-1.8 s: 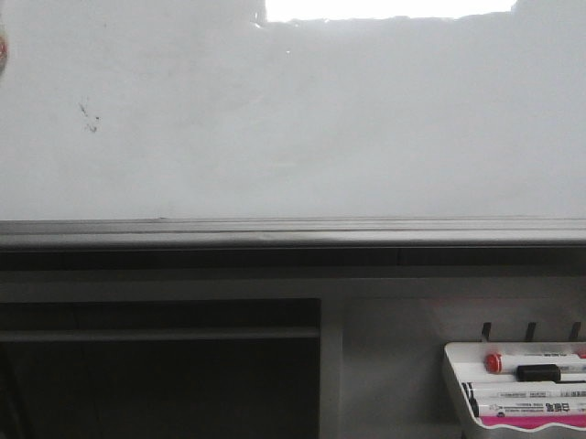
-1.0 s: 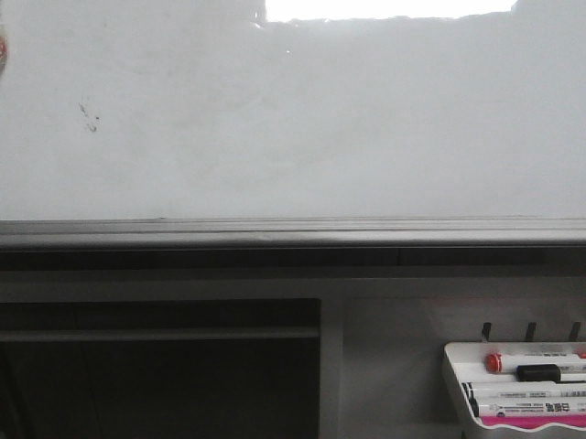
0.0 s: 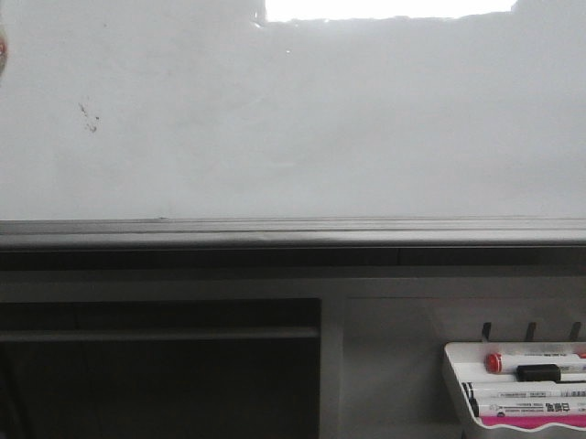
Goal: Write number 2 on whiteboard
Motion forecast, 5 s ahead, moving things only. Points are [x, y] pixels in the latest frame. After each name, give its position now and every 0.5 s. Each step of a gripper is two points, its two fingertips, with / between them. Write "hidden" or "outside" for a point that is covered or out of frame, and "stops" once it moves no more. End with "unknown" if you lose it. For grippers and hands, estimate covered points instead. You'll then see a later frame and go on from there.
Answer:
black whiteboard marker with taped red magnet: [1, 50] [1, 50] [1, 50] [1, 50] [1, 50] [1, 50] [1, 48] hidden [108, 22] [129, 35] [163, 55]
left gripper: outside outside outside outside outside [5, 89]/[0, 80] outside outside [77, 90]/[71, 57] [93, 116]/[88, 74] [119, 159]/[116, 102]
right gripper: outside outside outside outside outside outside outside outside [425, 18]/[421, 2] [362, 17]/[356, 1] [260, 15]/[250, 0]

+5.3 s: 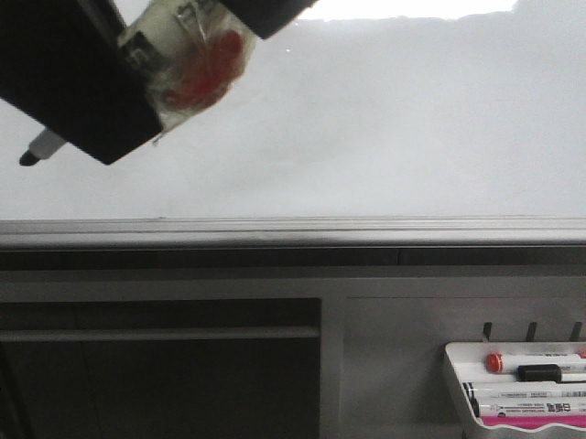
black whiteboard marker with taped red magnet: [178, 48] [181, 47] [236, 42] [416, 5] [541, 7] [452, 12] [318, 17] [303, 35] [338, 75] [337, 109] [291, 7]
left gripper: [136, 145]/[134, 90] [139, 143]/[138, 88] [150, 140]/[154, 84] outside outside outside outside outside outside outside outside
right gripper: [245, 19]/[234, 2] [245, 21]/[234, 2] [249, 26]/[238, 5] outside outside outside [337, 5]/[328, 0] [340, 19]/[322, 11] [376, 58]/[356, 47] [377, 95]/[356, 86] outside

